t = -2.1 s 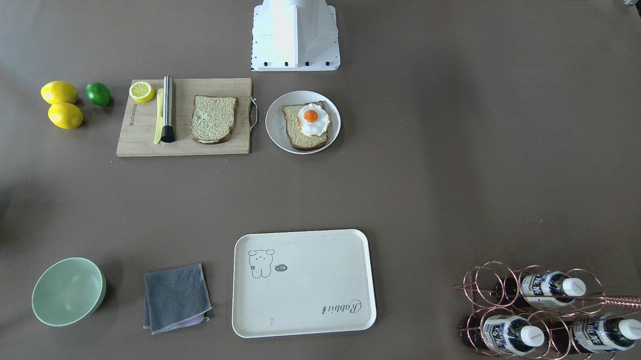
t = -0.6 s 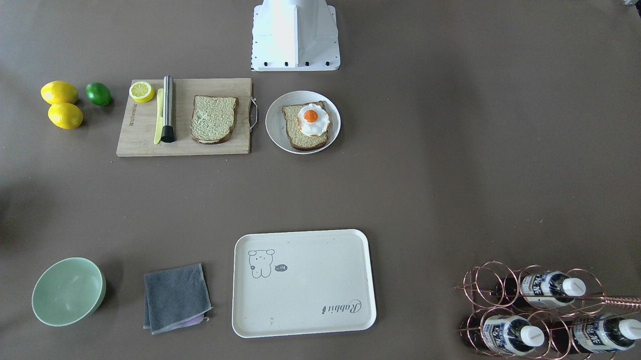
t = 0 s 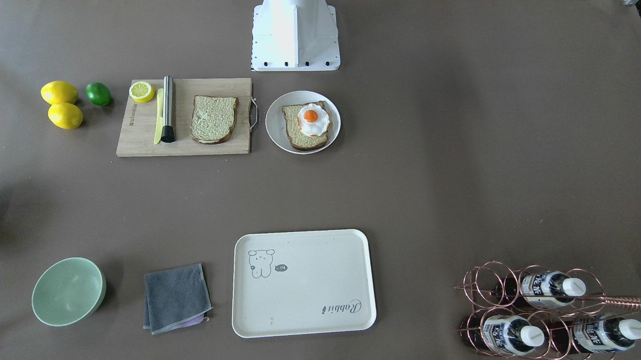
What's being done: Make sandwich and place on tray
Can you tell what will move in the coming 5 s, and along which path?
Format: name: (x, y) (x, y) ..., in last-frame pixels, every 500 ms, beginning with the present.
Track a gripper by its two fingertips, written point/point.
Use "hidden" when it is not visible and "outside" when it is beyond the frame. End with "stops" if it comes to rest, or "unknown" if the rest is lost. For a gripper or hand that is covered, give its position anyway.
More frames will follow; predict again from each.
robot's left gripper: outside outside outside outside outside outside outside outside outside outside (628, 135)/(595, 133)

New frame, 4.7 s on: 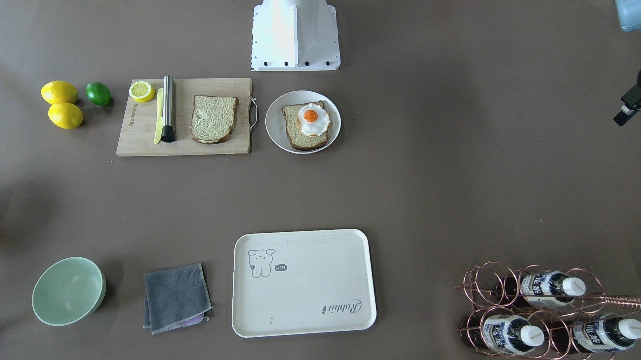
robot's left gripper: outside/(622, 126) (605, 140)/(573, 138) (540, 143)/(509, 142) (484, 127)/(453, 122) (428, 106)/(397, 95) (399, 83)/(372, 68) (401, 72)/(376, 55) (401, 69)/(376, 53) (402, 70)/(378, 54) stops
robot's right gripper: outside outside (84, 150)/(43, 154) (137, 131)/(101, 136) (169, 117)/(135, 124) (176, 114)/(143, 121) (190, 113)/(159, 122) (212, 108)/(182, 118) (214, 105)/(185, 114) (215, 106)/(186, 114) (215, 112)/(185, 120)

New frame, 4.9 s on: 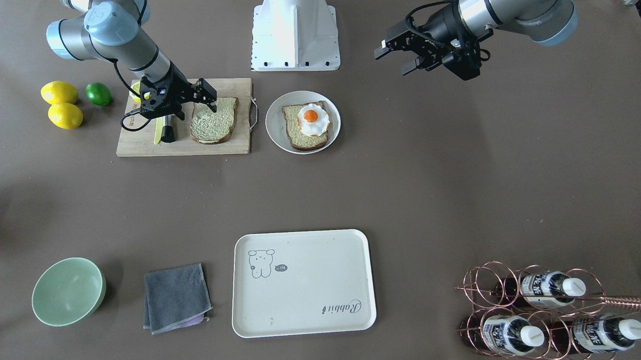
plain bread slice: (214, 119) (216, 119) (218, 119) (223, 114) (235, 111) (260, 111) (285, 112) (303, 115) (303, 124) stops
robot's left gripper: (402, 73)/(377, 57) (401, 75)/(377, 59) (402, 76)/(377, 61) (401, 77)/(377, 63) (401, 78)/(377, 63) (402, 79)/(377, 65) (403, 84)/(379, 71) (406, 87)/(381, 75) stops
robot's right gripper: (215, 111)/(185, 118) (212, 117)/(192, 122) (206, 119)/(203, 120) (213, 110)/(209, 112) (241, 101)/(238, 103) (274, 100)/(271, 102) (285, 105)/(281, 107) (291, 115)/(288, 116) (290, 126)/(287, 127) (292, 125)/(289, 126) (296, 122)/(291, 125)

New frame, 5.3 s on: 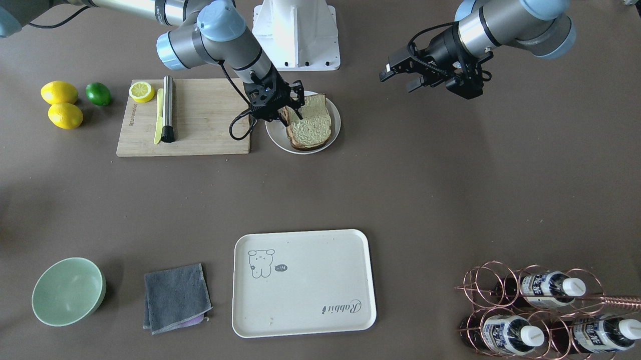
robot's left gripper: (407, 91)/(383, 80) (407, 92)/(382, 81) (405, 92)/(380, 81) (401, 97)/(376, 86) (392, 105)/(366, 96) (379, 110)/(356, 102) (365, 111)/(347, 105) (355, 114)/(339, 109) (345, 117)/(334, 114) (340, 121)/(331, 119) (335, 122)/(334, 122)
robot's right gripper: (302, 118)/(287, 125) (307, 108)/(277, 124) (292, 100)/(261, 118) (252, 90)/(221, 112) (214, 57)/(185, 84) (193, 48)/(165, 75) (186, 51)/(158, 78) (185, 53)/(157, 79) (186, 55)/(157, 81) (186, 58)/(158, 83) (188, 60)/(159, 85)

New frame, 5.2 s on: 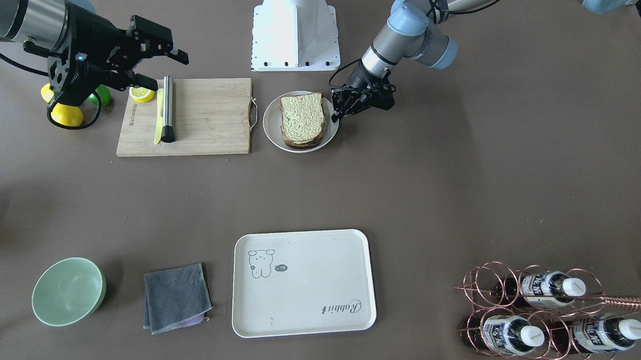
plain bread slice: (302, 118) (302, 118) (297, 123) (292, 140) (296, 152) (300, 169) (307, 224) (314, 280) (310, 281) (306, 282) (302, 282)
round white plate: (301, 122) (300, 122) (296, 127) (291, 144) (296, 156) (300, 173) (308, 229) (315, 285) (311, 286) (306, 285) (302, 285)
bread slice with egg topping: (302, 124) (302, 125) (299, 130) (294, 147) (298, 158) (302, 175) (309, 229) (316, 284) (312, 285) (308, 284) (304, 284)
robot's left gripper: (335, 122)/(334, 122) (335, 122)/(334, 122) (331, 127)/(330, 127) (328, 136)/(327, 136) (337, 150)/(336, 150) (334, 171)/(333, 171) (331, 212)/(330, 213) (345, 254)/(344, 255) (339, 258)/(338, 259) (334, 254)/(333, 254) (338, 250)/(328, 257)
robot's right gripper: (188, 61)/(159, 86) (188, 59)/(159, 84) (185, 60)/(156, 85) (178, 77)/(147, 101) (168, 94)/(136, 118) (158, 110)/(126, 131) stops

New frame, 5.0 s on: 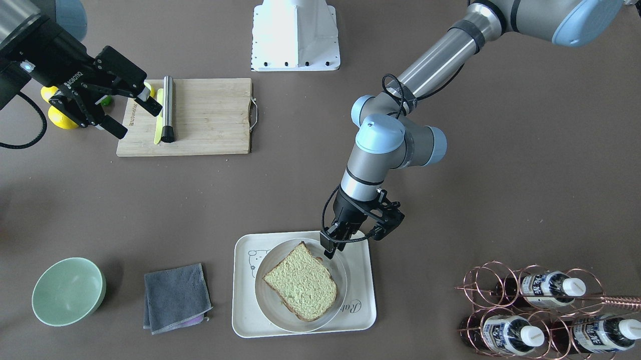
robot's left gripper: (339, 250)/(327, 257) (351, 246)/(327, 262) (367, 238)/(343, 253) (385, 202)/(360, 215) (421, 179)/(397, 187) (487, 168)/(462, 173) (575, 164)/(542, 168) outside/(635, 148) outside outside outside
robot's right gripper: (159, 113)/(126, 135) (159, 112)/(127, 134) (161, 112)/(128, 133) (157, 112)/(124, 134) (123, 120)/(89, 141) (64, 138)/(25, 156) outside outside outside outside outside

